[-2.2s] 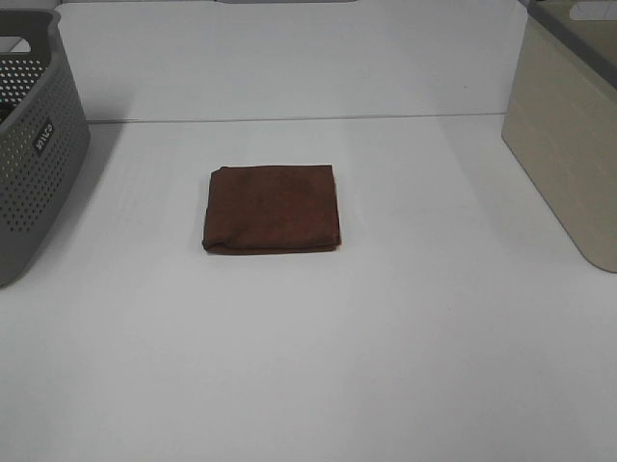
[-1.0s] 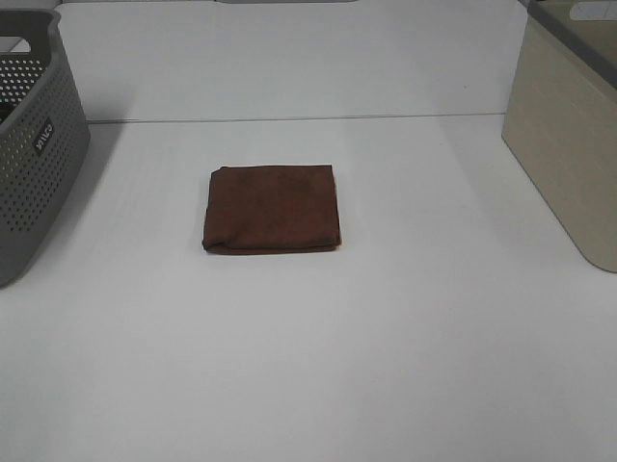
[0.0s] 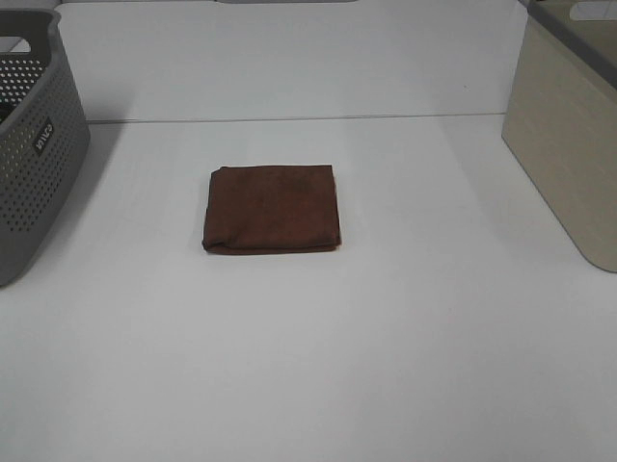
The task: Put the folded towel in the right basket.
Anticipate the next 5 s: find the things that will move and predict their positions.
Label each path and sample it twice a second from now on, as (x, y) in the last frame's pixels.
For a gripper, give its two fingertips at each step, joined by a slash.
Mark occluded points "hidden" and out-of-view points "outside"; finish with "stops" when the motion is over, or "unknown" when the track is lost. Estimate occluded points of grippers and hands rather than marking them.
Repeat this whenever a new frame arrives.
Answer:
black robot gripper: outside outside outside outside outside outside (470, 36)/(531, 39) (394, 107)/(445, 118) (328, 172)/(369, 190) (318, 194)/(356, 210) (308, 204)/(327, 211)

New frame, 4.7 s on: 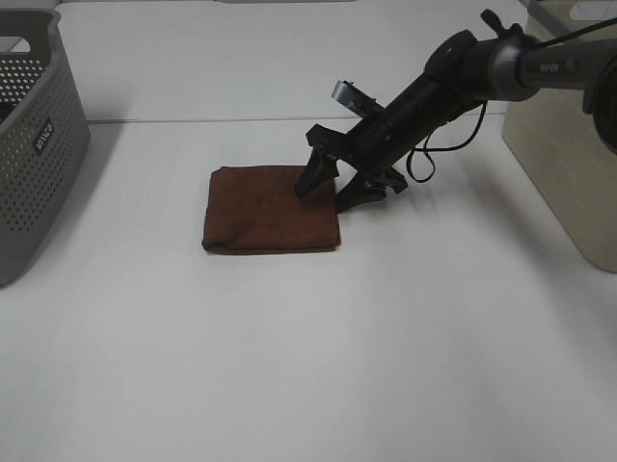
folded brown towel: (273, 209) (274, 208) (282, 191) (419, 100) (555, 10) (602, 38) hidden hidden hidden hidden hidden
black robot gripper: (299, 196)/(335, 212) (315, 207)/(321, 208) (312, 171)/(318, 172) outside outside outside outside (600, 10)/(615, 12) outside outside outside

